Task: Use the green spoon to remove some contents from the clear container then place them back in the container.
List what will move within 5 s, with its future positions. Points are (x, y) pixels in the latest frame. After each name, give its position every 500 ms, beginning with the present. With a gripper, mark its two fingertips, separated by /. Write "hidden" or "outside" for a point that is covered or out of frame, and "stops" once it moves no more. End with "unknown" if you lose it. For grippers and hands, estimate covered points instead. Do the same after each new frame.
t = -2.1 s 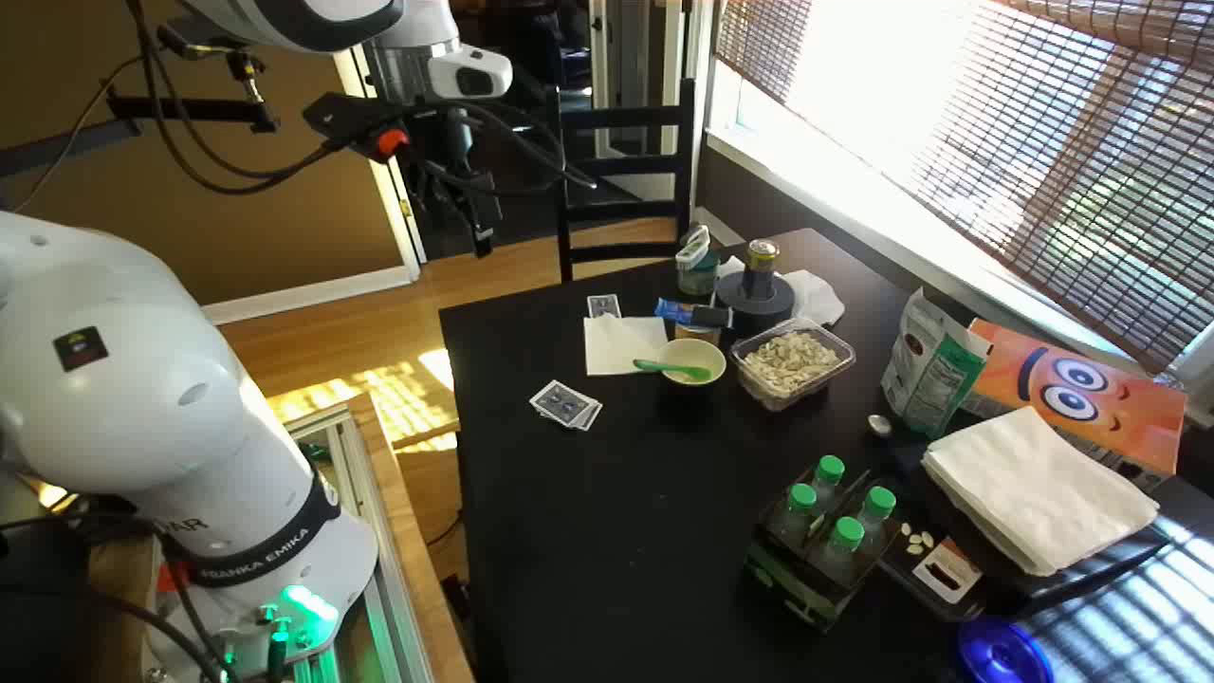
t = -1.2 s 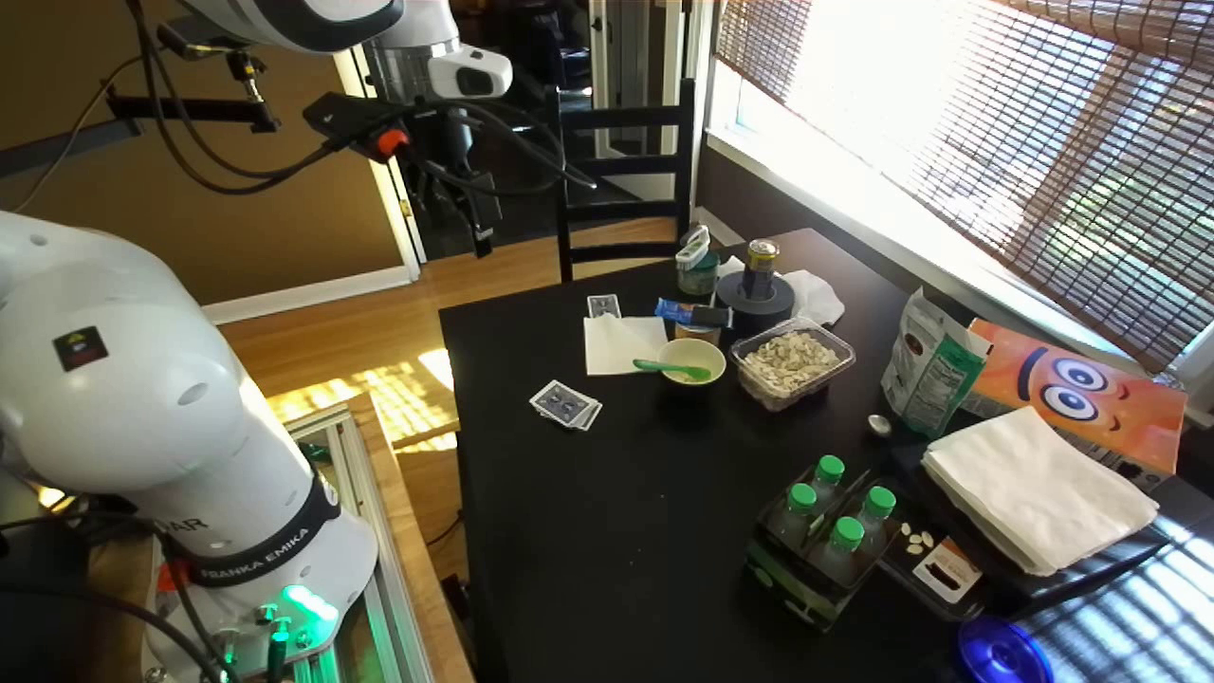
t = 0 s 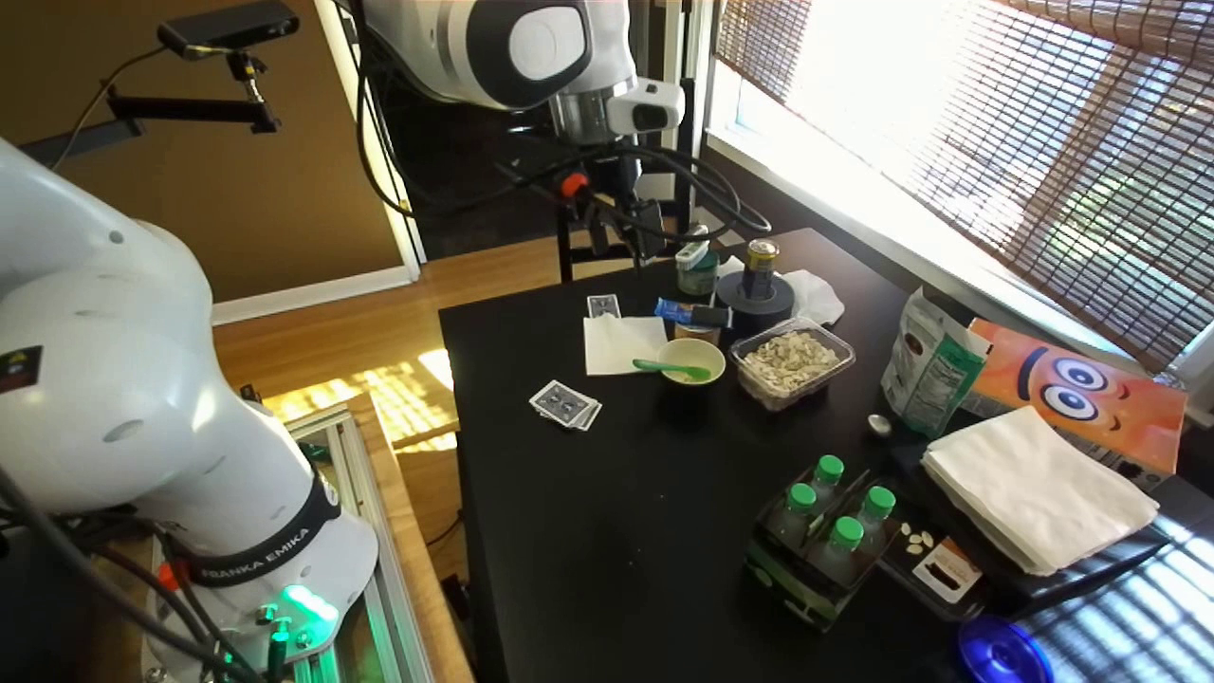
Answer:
gripper: (645, 278)/(605, 254) (643, 274)/(603, 250) (650, 302)/(613, 275) (673, 334)/(636, 304) (666, 375)/(633, 342) (665, 385)/(636, 351) (656, 381)/(630, 351) (655, 380)/(638, 360) (655, 378)/(645, 365) (654, 378)/(648, 370) (653, 367)/(646, 358)

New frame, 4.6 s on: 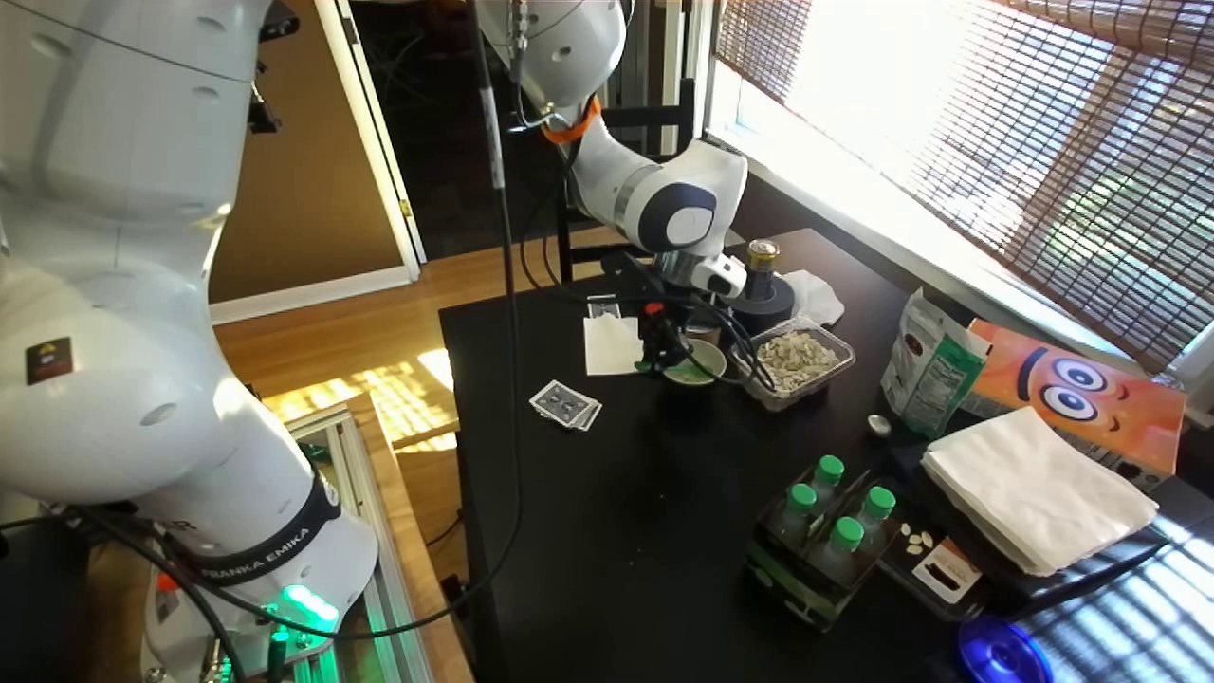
green spoon: (673, 370) (673, 349) (685, 320) (697, 291) (706, 272) (727, 301) (748, 325) (761, 342) (759, 359) (747, 367) (742, 372)
gripper: (654, 378)/(648, 370) (654, 361)/(647, 353) (674, 307)/(665, 299) (680, 299)/(671, 290) (688, 269)/(678, 261) (713, 299)/(704, 291) (737, 326)/(728, 318) (747, 340)/(739, 333) (744, 360)/(735, 352) (729, 359)/(720, 351) (722, 368)/(713, 359)

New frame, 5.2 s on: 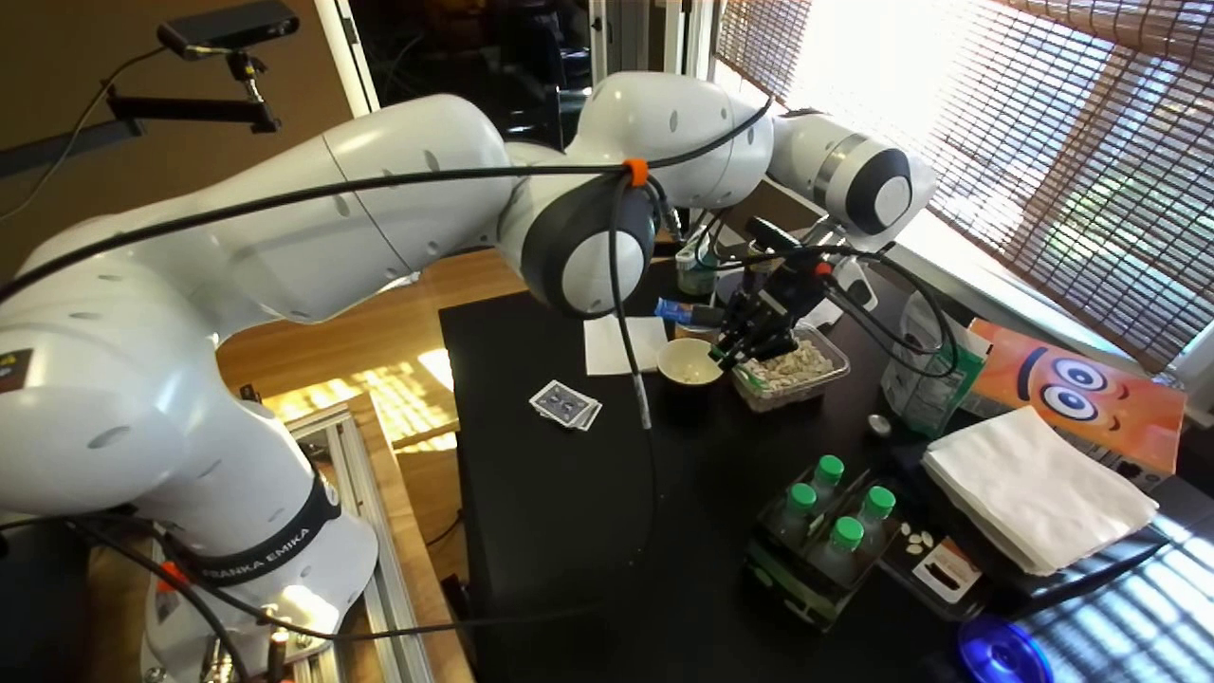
green spoon: (742, 374) (745, 360) (745, 360) (745, 368) (751, 375) (766, 367) (782, 357) (779, 348) (768, 328) (765, 323) (761, 319)
clear container of food: (787, 368) (787, 368) (787, 368) (787, 368) (789, 367) (798, 364) (814, 355) stops
gripper: (722, 371)/(713, 362) (723, 355)/(715, 346) (724, 356)/(716, 347) (718, 369)/(710, 359) (727, 387)/(720, 378) (743, 381)/(736, 372) (762, 373)/(756, 364) (759, 365)/(752, 356) (750, 344)/(742, 336) (753, 333)/(745, 325) (753, 334)/(745, 325)

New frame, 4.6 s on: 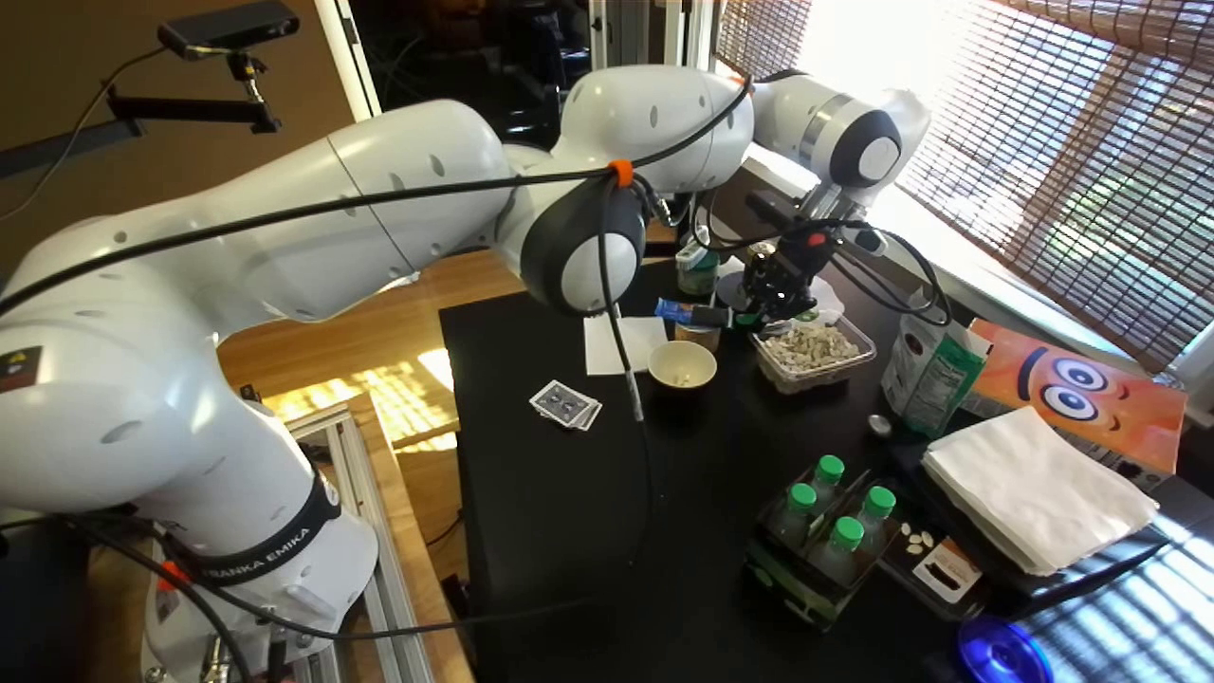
green spoon: (764, 323) (760, 318) (755, 313) (755, 310) (772, 313) (776, 313) (780, 312) (785, 301) (794, 305) stops
gripper: (753, 333)/(745, 325) (754, 334)/(746, 326) (751, 333)/(741, 326) (751, 328)/(740, 321) (770, 328)/(758, 321) (773, 328)/(762, 322) (776, 327)/(764, 320) (781, 318)/(769, 311) (788, 318)/(776, 311) stops

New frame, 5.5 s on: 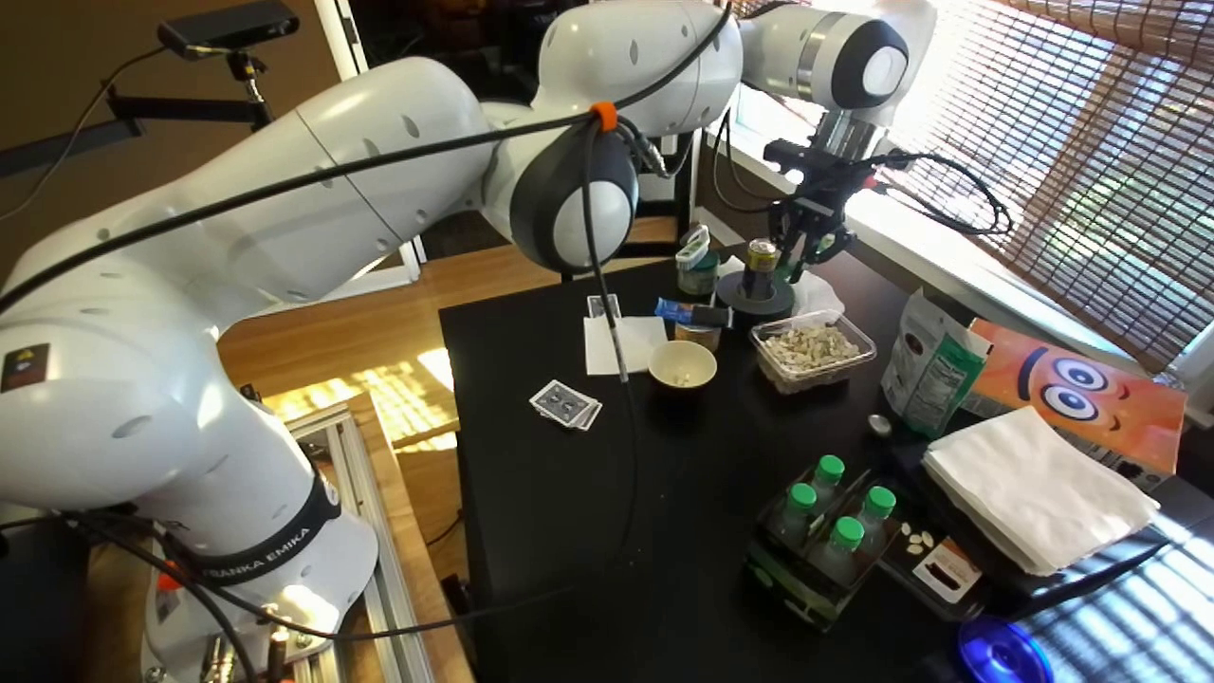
green spoon: (799, 268) (780, 248) (783, 243) (779, 243) (770, 235) (768, 243) (780, 264) (785, 275) (785, 277) (787, 260) (789, 237)
gripper: (792, 283)/(780, 277) (787, 266)/(774, 260) (790, 262)/(776, 256) (789, 262)/(775, 256) (769, 251)/(755, 246) (771, 256)/(759, 250) (783, 280)/(774, 273) (785, 295)/(776, 287) (785, 297)/(776, 290) (801, 250)/(791, 243) (798, 236)/(787, 229)

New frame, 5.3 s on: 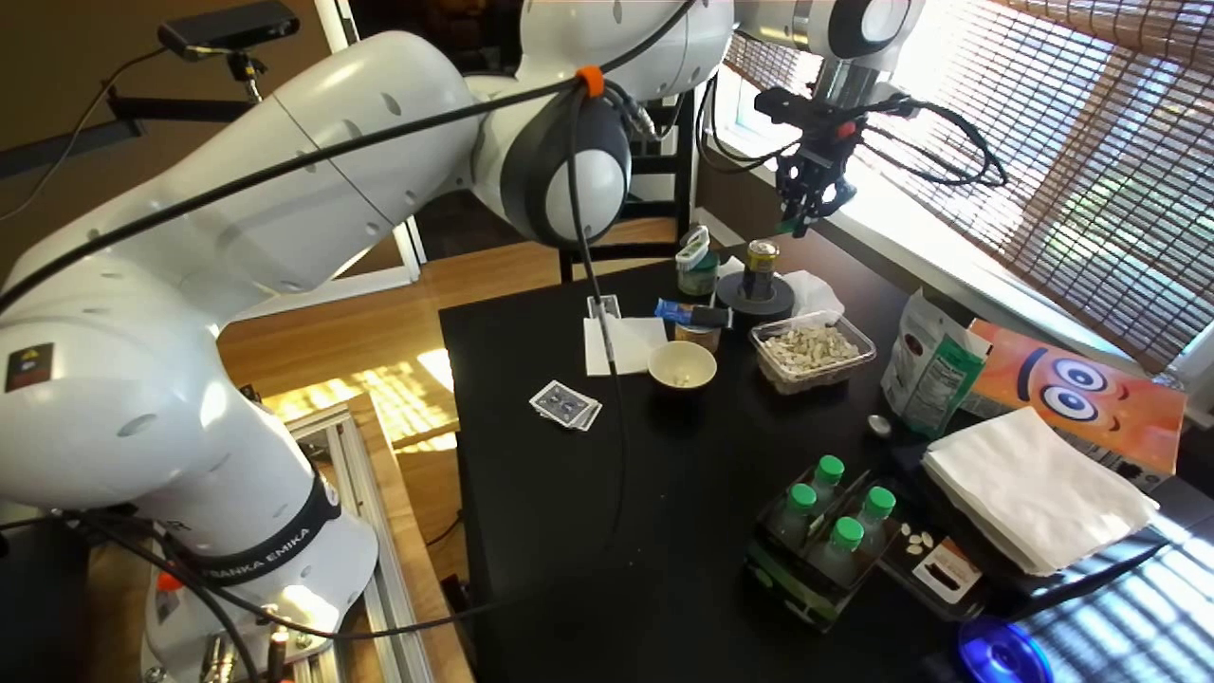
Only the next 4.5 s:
green spoon: (791, 222) (797, 228) (797, 228) (783, 243) (770, 258) (755, 281) (770, 300) (787, 301) (785, 297) (798, 296)
gripper: (798, 237)/(787, 230) (804, 241)/(794, 234) (805, 243)/(794, 236) (805, 243)/(794, 236) (794, 258)/(784, 251) (735, 299)/(728, 290) (755, 319)/(749, 310) (773, 314)/(766, 304) (768, 318)/(757, 309) (797, 313)/(783, 305)

